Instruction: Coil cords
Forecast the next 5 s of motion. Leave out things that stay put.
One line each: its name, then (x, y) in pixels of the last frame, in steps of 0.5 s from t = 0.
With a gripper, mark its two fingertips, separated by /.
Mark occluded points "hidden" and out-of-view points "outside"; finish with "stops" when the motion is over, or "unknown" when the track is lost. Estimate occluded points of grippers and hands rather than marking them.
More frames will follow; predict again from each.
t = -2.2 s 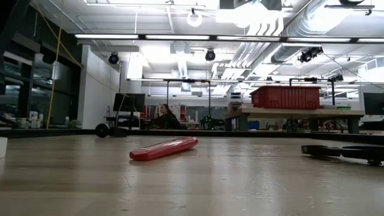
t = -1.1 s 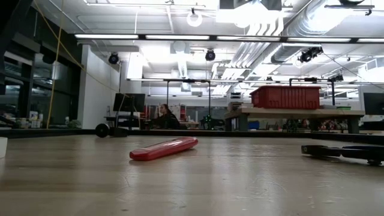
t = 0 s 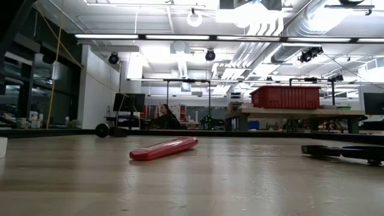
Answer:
spool of blue cord: hidden hidden hidden hidden hidden hidden hidden hidden hidden (178, 69) (168, 119)
robot's left gripper: outside outside outside outside outside outside outside outside outside (166, 49)/(166, 49) (158, 112)/(158, 112)
robot's right gripper: outside outside outside outside outside outside outside outside outside (261, 43)/(265, 48) (271, 65)/(278, 73)

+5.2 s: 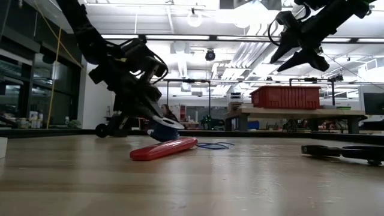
spool of blue cord: (165, 129) (162, 132) (159, 135) stops
robot's left gripper: (157, 116)/(159, 113) (157, 102)/(166, 86) (139, 95)/(149, 76) (151, 49)/(152, 42) (121, 29)/(121, 29) (110, 58)/(110, 58) (110, 62)/(110, 62) stops
robot's right gripper: (271, 64)/(277, 71) (280, 70)/(286, 77) (280, 70)/(287, 77) (268, 59)/(270, 63) (262, 52)/(262, 52) (273, 43)/(273, 43) outside (286, 15)/(286, 15) (286, 59)/(286, 59) (297, 97)/(297, 97) (304, 42)/(304, 42)

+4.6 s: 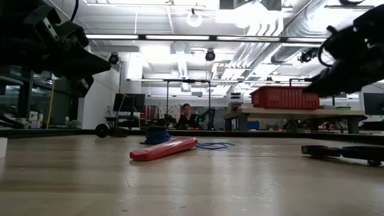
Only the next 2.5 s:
robot's left gripper: (110, 62)/(110, 62) (110, 62)/(110, 62) (106, 62)/(106, 62) (92, 19)/(92, 19) (91, 14)/(91, 14) (92, 14)/(91, 14)
robot's right gripper: (301, 94)/(301, 94) (304, 39)/(304, 39) (301, 47)/(301, 47) (301, 55)/(301, 55) stops

